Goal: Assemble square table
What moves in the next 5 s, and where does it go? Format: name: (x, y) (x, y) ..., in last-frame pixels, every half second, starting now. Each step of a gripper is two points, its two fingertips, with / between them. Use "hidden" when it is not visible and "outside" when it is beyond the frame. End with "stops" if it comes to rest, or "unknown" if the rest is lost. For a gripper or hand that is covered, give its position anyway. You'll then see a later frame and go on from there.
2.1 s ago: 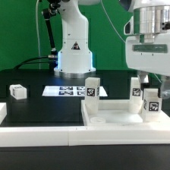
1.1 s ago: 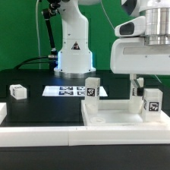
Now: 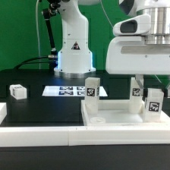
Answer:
white tagged table leg: (154, 106) (153, 106) (151, 106) (152, 106) (152, 107) (153, 107) (153, 107) (153, 107) (153, 107) (152, 107) (149, 107)
gripper: (148, 96)/(163, 97) (148, 97)/(162, 97) (145, 96)/(159, 97) (147, 96)/(157, 97) (150, 95)/(157, 97) (148, 94)/(165, 98) (143, 94)/outside (140, 95)/outside (138, 95)/(168, 96) (146, 96)/(160, 96) (144, 95)/(159, 96)

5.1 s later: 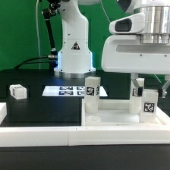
white tagged table leg: (149, 107) (144, 107) stops
white square tabletop: (120, 115) (117, 114) stops
gripper: (144, 95)/(158, 96) (136, 95)/(151, 97) (120, 81)/(151, 83) (113, 74)/(144, 76) (103, 73)/(134, 74) (57, 69)/(86, 70) (44, 71)/(72, 71) (22, 73)/(49, 72) (18, 75)/(44, 74) (18, 79)/(42, 78) (20, 79)/(43, 78)

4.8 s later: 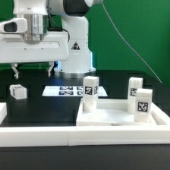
gripper: (20, 79)/(43, 77) (18, 79)/(40, 78) (18, 84)/(40, 81) (18, 90)/(40, 85) (15, 91)/(36, 86) (18, 93)/(39, 87) (12, 93)/(33, 88) (5, 93)/(27, 90) (8, 93)/(29, 90) (8, 97)/(28, 93) (14, 96)/(23, 94)

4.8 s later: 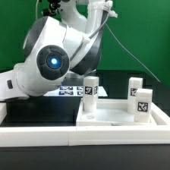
white tagged table leg: hidden hidden (26, 79) (26, 79) (30, 73) (32, 75) (25, 74) (30, 74) (41, 75) (62, 73) (62, 75)
gripper: (14, 96)/(23, 94) (15, 95)/(25, 93) (20, 82)/(30, 80) (22, 81)/(32, 79) (25, 74)/(36, 72) (27, 72)/(38, 71) (14, 65)/(25, 66) (35, 66)/(46, 66) (36, 66)/(47, 66) (61, 65)/(73, 64) (56, 64)/(68, 64)

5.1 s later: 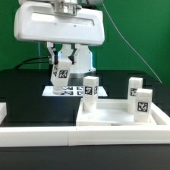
white tagged table leg: (61, 75) (67, 76) (83, 79) (92, 83) (93, 87) (90, 89) (86, 90) (90, 91) (92, 93) (91, 96) (89, 100)
gripper: (55, 64)/(67, 64) (65, 65)/(78, 65) (76, 68)/(88, 68) (90, 69)/(102, 69) (90, 75)/(102, 73) (79, 75)/(92, 75) (80, 78)/(94, 78) (84, 79)/(98, 79) (86, 80)/(99, 79) (84, 84)/(98, 83) (83, 89)/(97, 88)

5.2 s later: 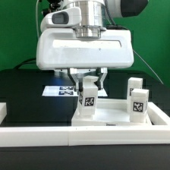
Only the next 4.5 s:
white tagged table leg: (139, 107) (132, 107) (132, 107) (132, 107) (132, 107) (132, 107) (132, 107) (133, 106) (134, 106) (138, 104)
white tagged table leg: (88, 102) (82, 101) (79, 102) (79, 102) (79, 102) (79, 102) (79, 102) (79, 102) (80, 102) (85, 102)
white tagged table leg: (90, 94) (83, 94) stops
white tagged table leg: (134, 96) (128, 96) (128, 96) (128, 96) (128, 96) (128, 96) (128, 96) (127, 95) (127, 95) (126, 94)
white square tabletop: (112, 114) (105, 114) (105, 114) (105, 114) (105, 114) (105, 114) (105, 114) (106, 114) (107, 114) (109, 114)
gripper: (81, 91)/(94, 91) (75, 90)/(88, 91) (68, 90)/(95, 91) (66, 85)/(96, 86) (67, 82)/(97, 82) (66, 90)/(96, 86) (64, 93)/(94, 90) (72, 92)/(85, 91) (72, 92)/(85, 91) (78, 92)/(91, 93)

